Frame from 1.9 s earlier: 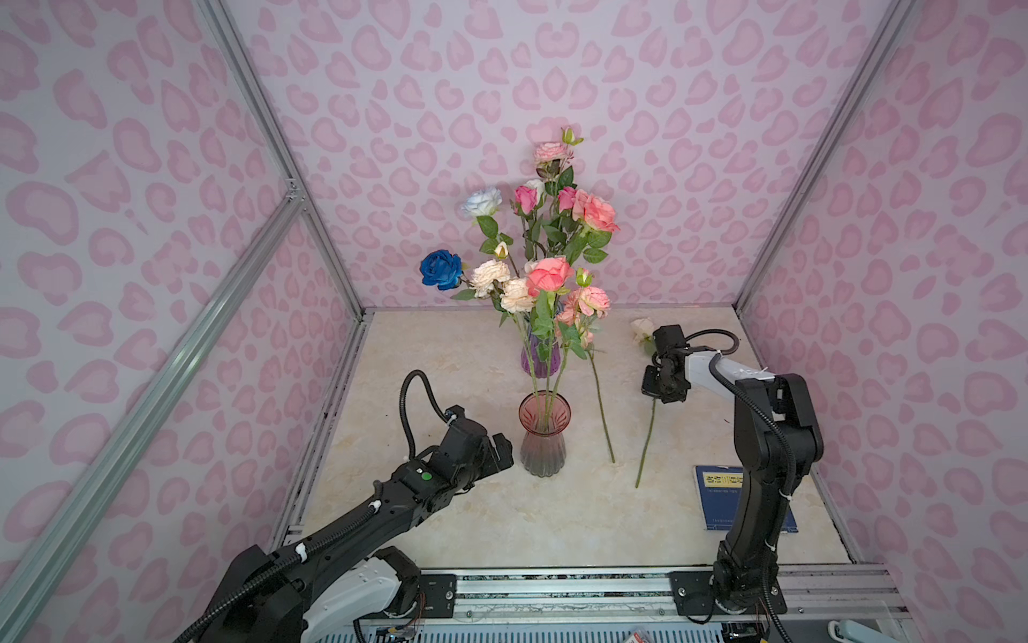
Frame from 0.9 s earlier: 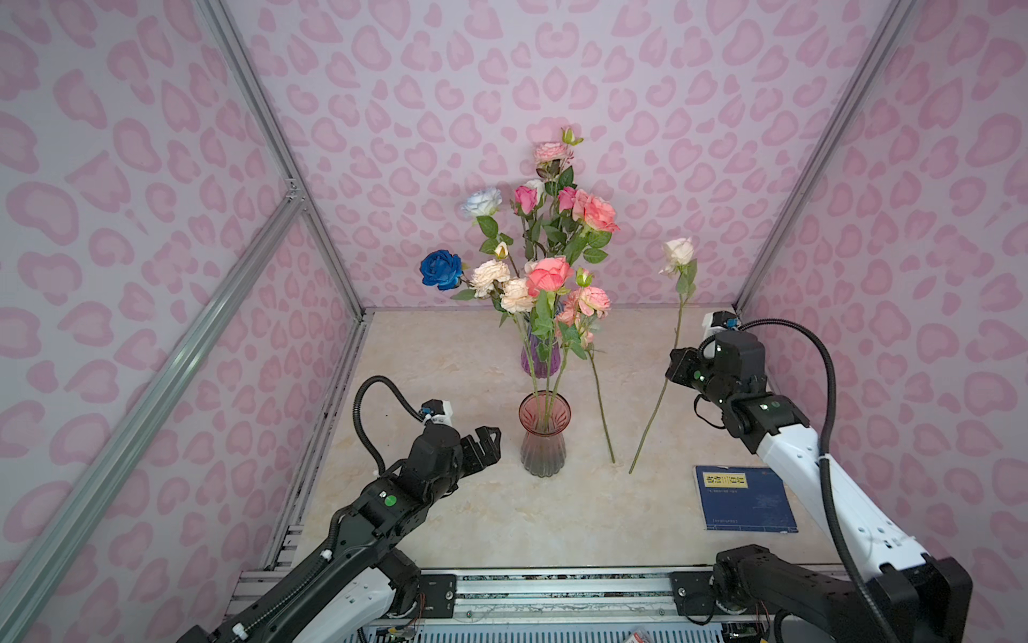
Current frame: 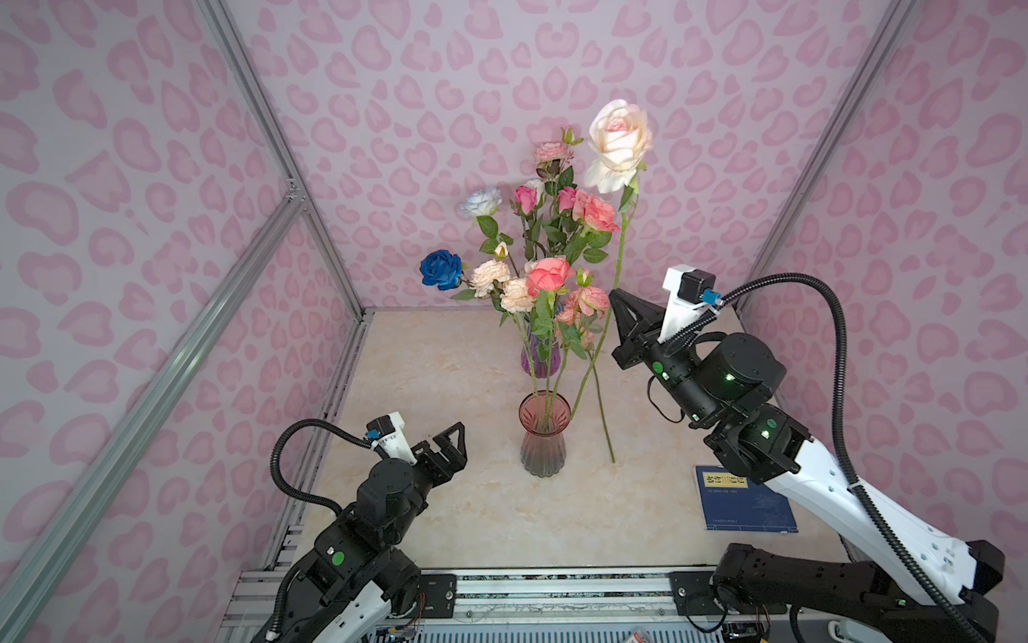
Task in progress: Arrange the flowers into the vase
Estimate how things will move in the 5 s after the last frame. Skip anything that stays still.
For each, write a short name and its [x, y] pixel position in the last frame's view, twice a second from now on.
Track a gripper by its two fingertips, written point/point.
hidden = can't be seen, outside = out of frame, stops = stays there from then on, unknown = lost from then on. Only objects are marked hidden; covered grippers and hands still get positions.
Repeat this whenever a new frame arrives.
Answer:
cream white rose: [607, 254] [541, 297] [519, 337] [495, 355] stops
pale blush leafy rose: [594, 379] [594, 379] [594, 379] [594, 379] [594, 379] [594, 379] [594, 379] [594, 379] [595, 379] [608, 376] [640, 360]
robot's left gripper: [428, 441]/[462, 425] [431, 447]/[463, 430] [436, 450]/[467, 433] [439, 451]/[471, 434] [444, 443]/[477, 427] [449, 462]/[480, 447] [463, 457]/[496, 439] [465, 458]/[498, 440] [465, 455]/[497, 437] stops
robot's right gripper: [612, 293]/[613, 293] [562, 320]/[562, 320] [547, 372]/[547, 372] [540, 381]/[544, 379] [551, 380]/[556, 378] [617, 376]/[625, 375] [624, 381]/[639, 382] [597, 373]/[609, 374] [594, 376]/[598, 376] [605, 378]/[605, 378] [648, 380]/[648, 380]

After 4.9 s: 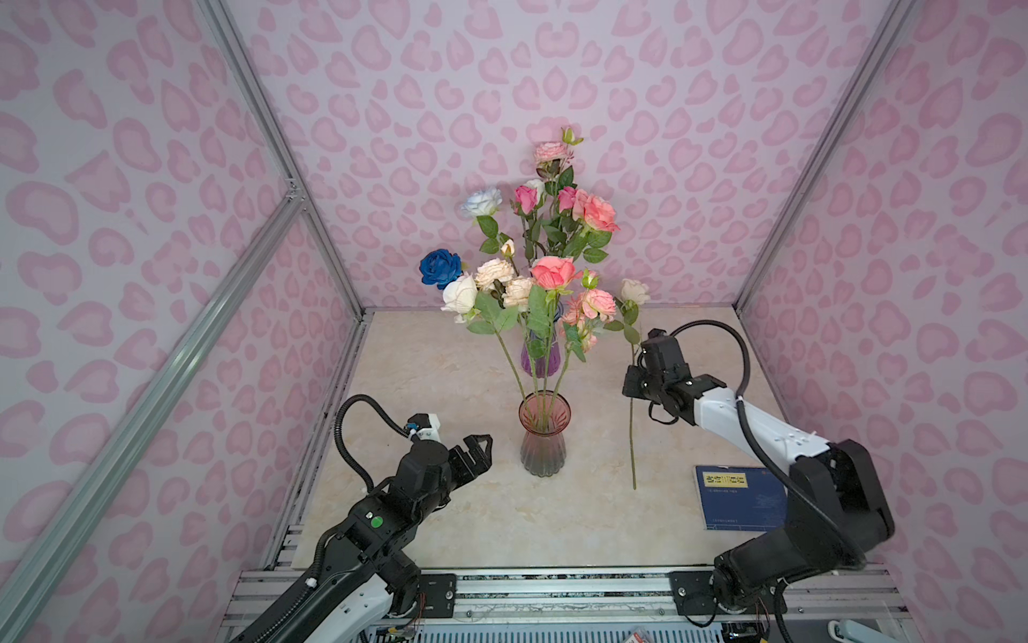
pale blush leafy rose: [631, 375] [662, 322] [682, 270] [620, 270] [562, 290] [546, 322] [528, 347] [516, 348] [514, 339] stops
robot's left gripper: [457, 456]/[490, 438] [459, 458]/[492, 439] [453, 451]/[486, 433] [438, 455]/[468, 437] [433, 460]/[463, 441] [435, 463]/[465, 443] [437, 464]/[467, 444] [438, 463]/[468, 443] [441, 466]/[471, 447] stops
robot's right gripper: [633, 379]/[633, 379] [678, 355]/[678, 355] [656, 317]/[657, 317] [596, 301]/[596, 301] [555, 335]/[555, 335] [537, 364]/[537, 364] [530, 376]/[531, 375] [536, 374]/[542, 371] [557, 369]/[567, 365] [574, 387]/[591, 385] [562, 403]/[576, 403]

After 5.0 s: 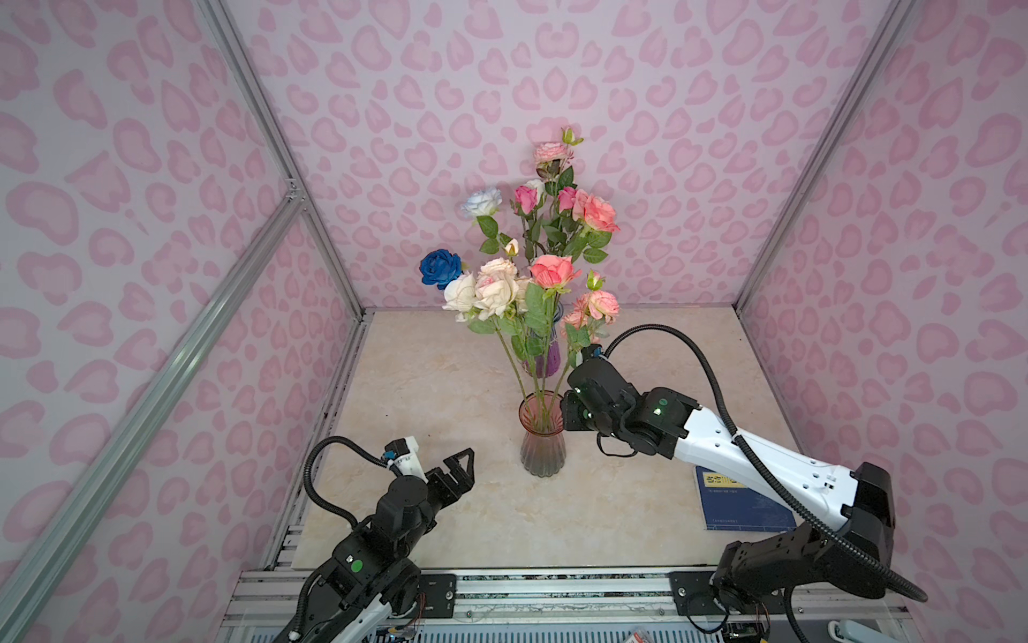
cream white rose: [495, 350] [495, 350] [502, 353] [510, 355] [517, 356] [525, 346] [530, 335] stops
pale blush leafy rose: [514, 339] [514, 339] [513, 347] [512, 355] [522, 360] [539, 355] stops
smoky pink ribbed glass vase: [545, 434] [545, 434] [560, 426] [575, 418] [587, 409] [589, 401] stops
coral rose: [548, 339] [548, 339] [552, 335] [556, 331] [570, 323] [586, 313] stops
peach flower spray with bud: [578, 349] [577, 349] [582, 342] [588, 335] [596, 326] [603, 315] stops
robot's left gripper: [442, 469]/[472, 451] [435, 472]/[465, 454] [432, 475]/[462, 457] [430, 474]/[461, 456] [430, 473]/[461, 455] [430, 470]/[461, 451] [429, 467]/[461, 449] [422, 442]/[459, 429] [401, 407]/[447, 391] [378, 413]/[425, 398] [391, 409]/[433, 402]
robot's right gripper: [561, 404]/[574, 404] [561, 407]/[564, 407] [562, 406]/[565, 406] [575, 404]/[578, 404] [606, 384]/[609, 384] [610, 373]/[612, 373] [610, 372]/[618, 374] [622, 360]/[637, 365] [671, 364]/[708, 376] [675, 387]/[722, 390] [680, 412]/[723, 415]

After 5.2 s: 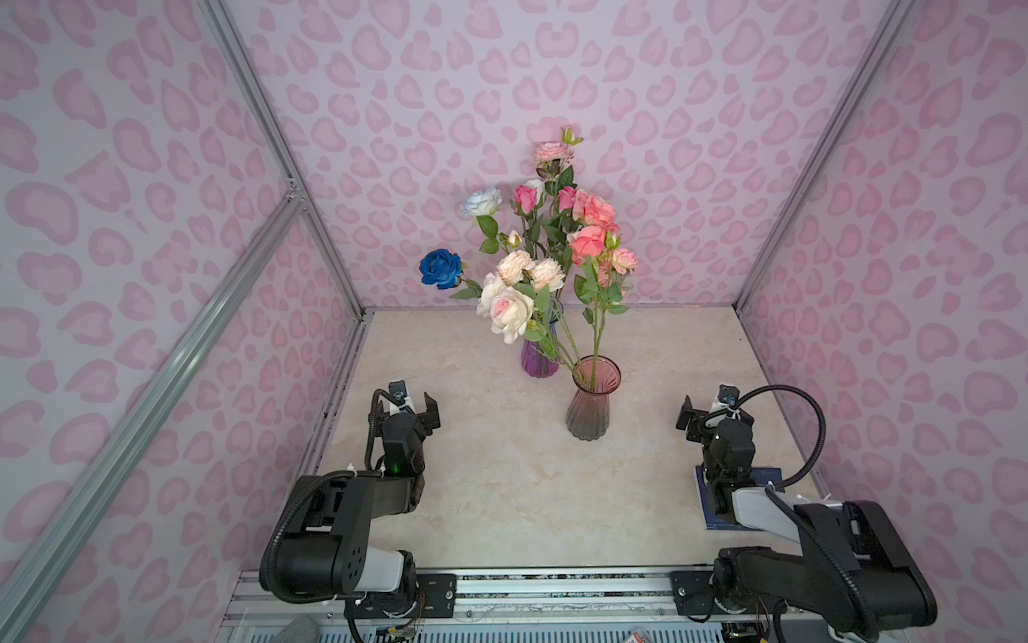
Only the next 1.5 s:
robot's right gripper: [689, 399]/[732, 407] [677, 385]/[718, 389] stops

